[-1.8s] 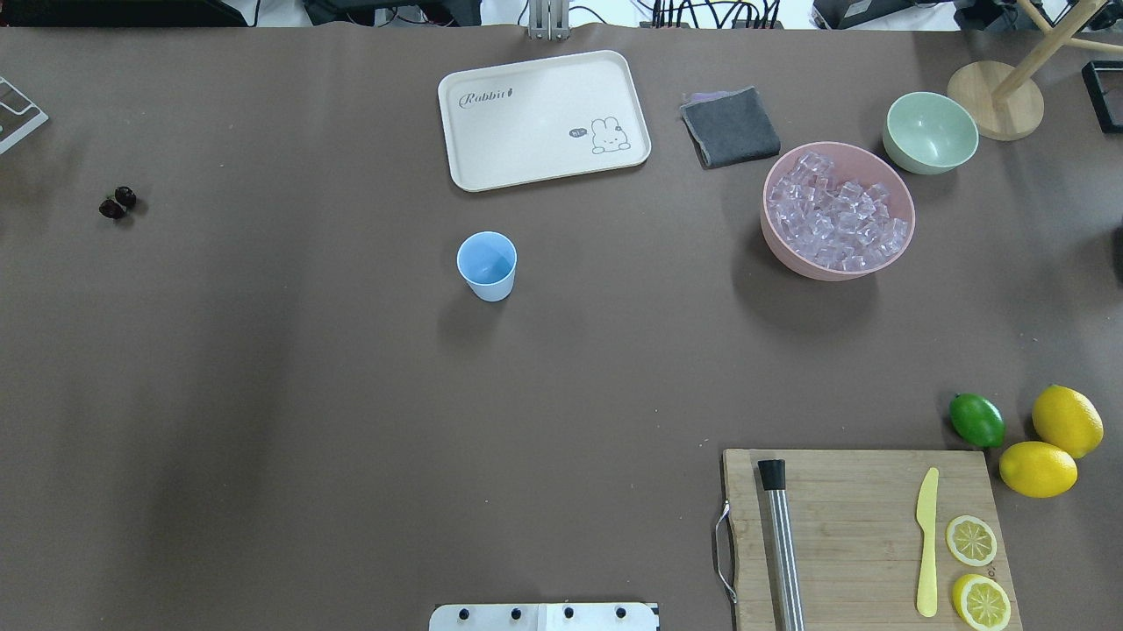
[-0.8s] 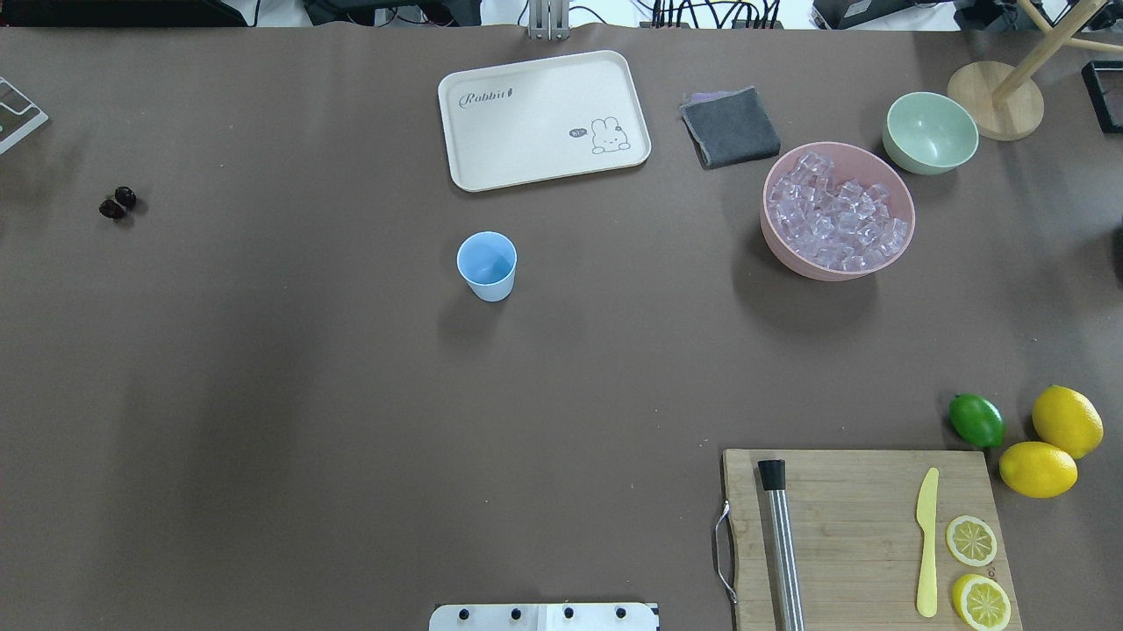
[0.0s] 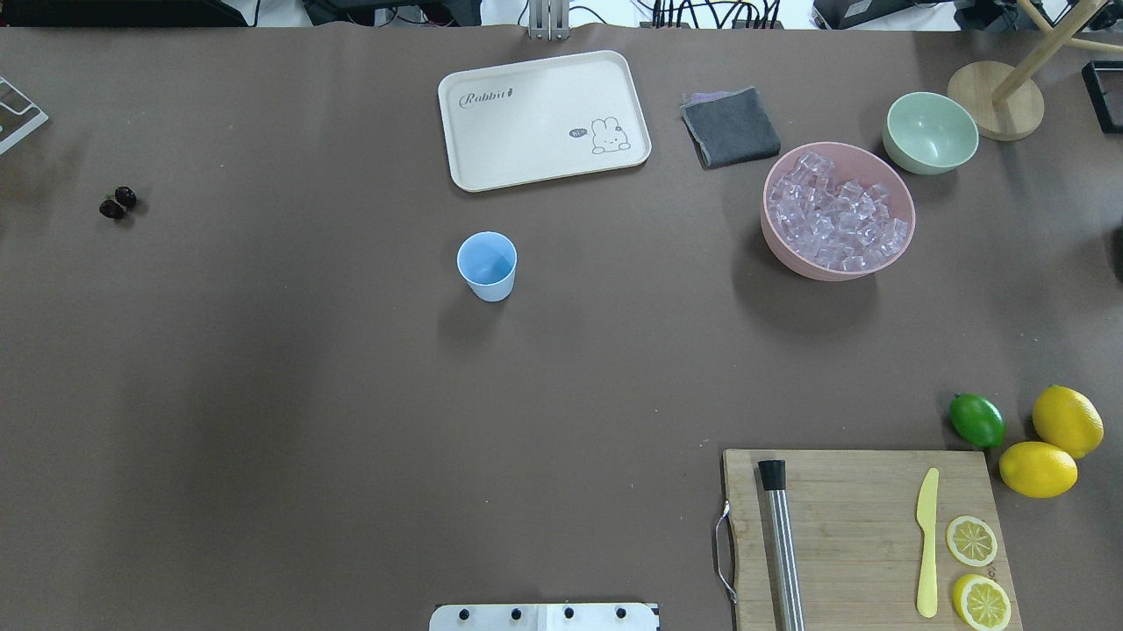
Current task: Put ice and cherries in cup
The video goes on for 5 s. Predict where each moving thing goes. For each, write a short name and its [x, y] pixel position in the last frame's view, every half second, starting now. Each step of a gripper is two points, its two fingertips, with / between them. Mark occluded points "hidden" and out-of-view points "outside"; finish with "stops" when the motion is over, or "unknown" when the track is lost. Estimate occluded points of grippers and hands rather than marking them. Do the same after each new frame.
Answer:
robot's right gripper: outside [1023, 168]/[1084, 145] [884, 202]/[940, 180] [839, 220]/[893, 200] [831, 227]/[883, 205] [830, 229]/[876, 208] [841, 233]/[883, 211] [848, 232]/[887, 209] [855, 230]/[886, 213] [861, 226]/[877, 217] [854, 221]/[870, 212]

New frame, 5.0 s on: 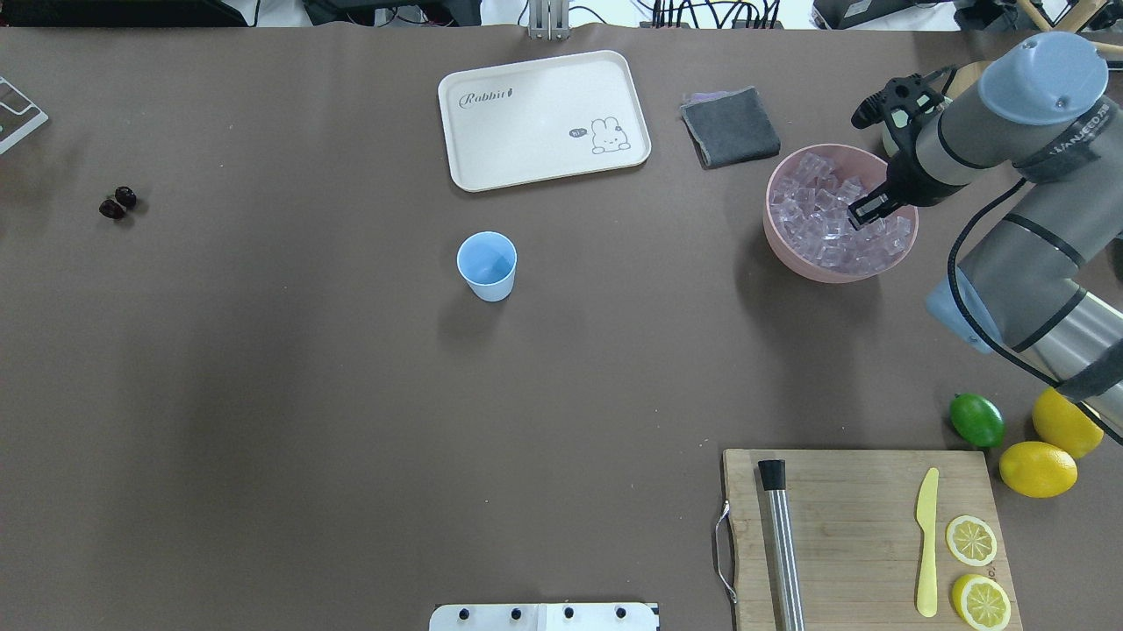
clear ice cube: [856, 221] [807, 214] [592, 223] [541, 240] [494, 256] [491, 269] stops
robot's right gripper: [853, 221]/[869, 212] [733, 196]/[752, 189] [572, 219]/[593, 216] [501, 240]/[522, 238] [479, 245]/[499, 242] [469, 230]/[511, 225] [557, 172]/[625, 162] [753, 192]/[816, 179] [791, 213]/[851, 206] [800, 217]/[858, 206] [807, 222]/[864, 208]

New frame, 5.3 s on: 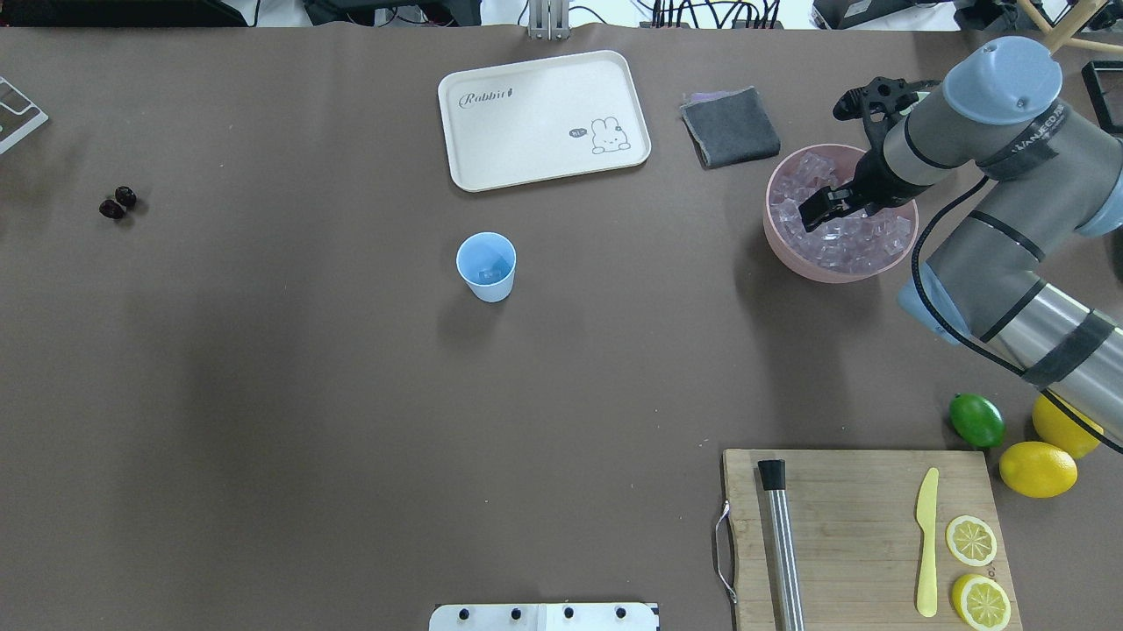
clear ice cube: [821, 228] [826, 227] [826, 229] [826, 224] [825, 214] [730, 208] [614, 204] [502, 201] [481, 231] [478, 248] [478, 263]
robot's right gripper: [809, 226]/[865, 211] [813, 228]/[861, 214] [816, 229]/[852, 218] [818, 226]/[846, 218] [814, 215]/[843, 207] [782, 182]/[812, 176] [623, 173]/[658, 172] [487, 198]/[523, 198] [468, 223]/[503, 222] [464, 242]/[499, 240] [466, 245]/[501, 243]

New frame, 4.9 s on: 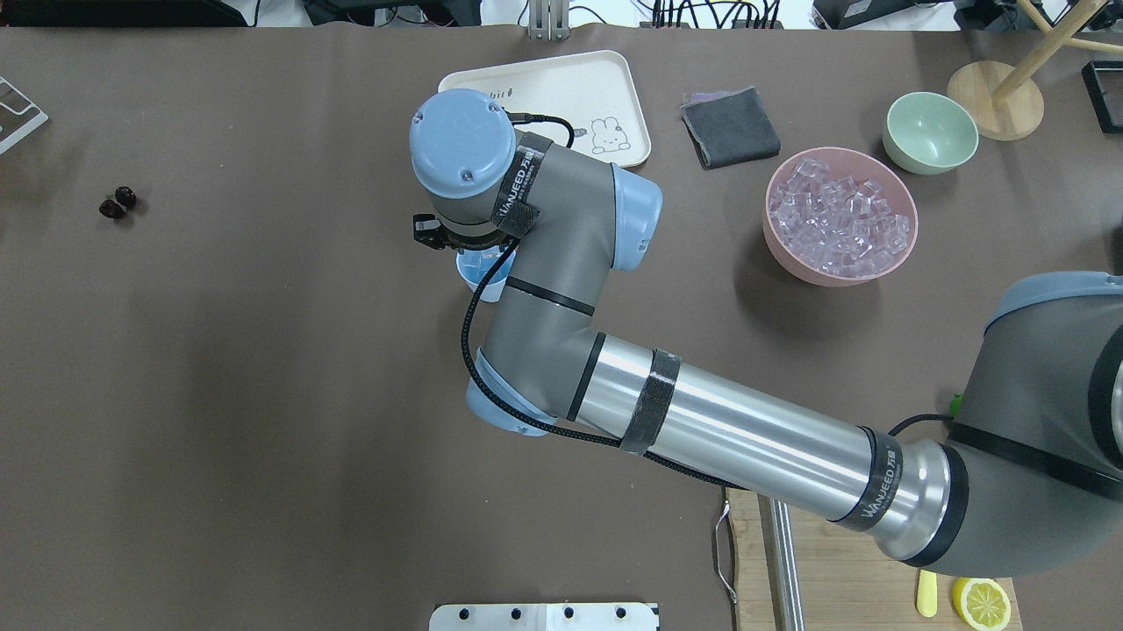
pair of dark cherries: [118, 203] [118, 203] [118, 203] [118, 203] [118, 203] [118, 203] [118, 203] [116, 202] [121, 164] [202, 126] [372, 179]
robot's left gripper: outside outside outside [36, 131]/[94, 151] [75, 164]/[129, 184] [97, 185]/[152, 205] [95, 192]/[145, 210] [106, 197]/[128, 204] [112, 163]/[125, 166] [202, 117]/[216, 117] [380, 167]/[393, 166]
robot's right gripper: [466, 245]/[500, 243] [458, 240]/[509, 237] [535, 194]/[606, 191] [767, 201]/[835, 184] [1001, 207]/[1060, 178] [1064, 218]/[1120, 185] [1072, 224]/outside [1072, 229]/outside [1084, 244]/outside [1096, 263]/outside [1098, 268]/outside

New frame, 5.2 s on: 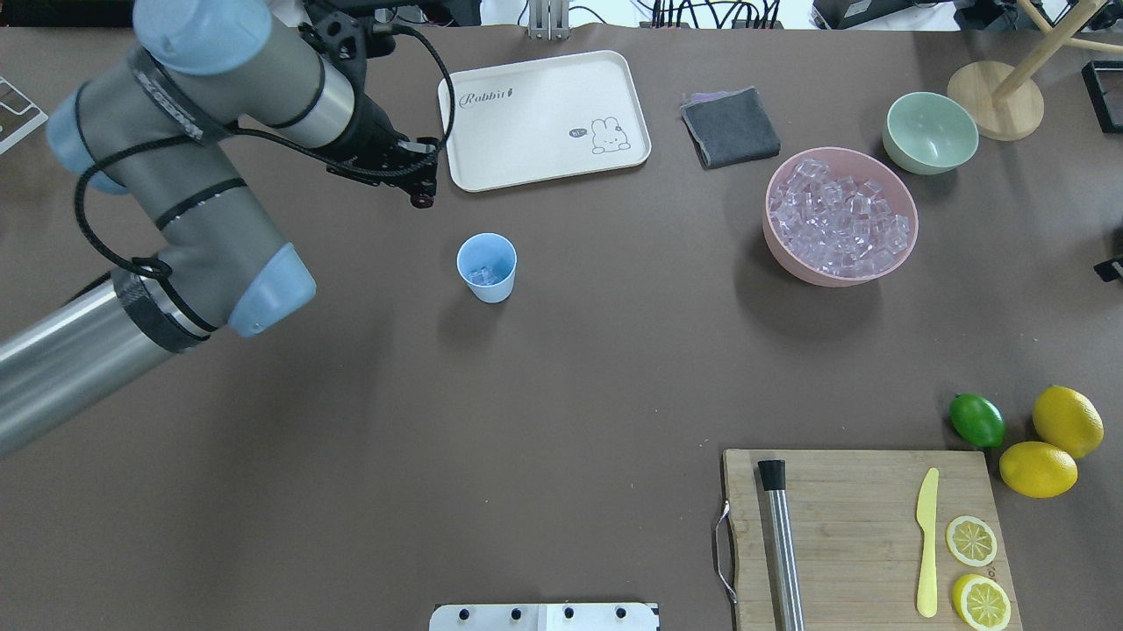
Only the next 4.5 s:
pair of dark cherries: [423, 195] [456, 221] [469, 237] [474, 245] [480, 256] [487, 268] [498, 268] stops
robot's left gripper: [417, 188]/[430, 188] [454, 220]/[468, 220] [463, 234]/[476, 234] [468, 244]/[481, 244] [474, 250]/[488, 250] [478, 257]/[491, 257] [437, 237]/[495, 238] [206, 130]/[270, 136] outside/[1, 124] outside
robot's right gripper: [1105, 271]/outside outside outside outside outside outside outside outside outside outside

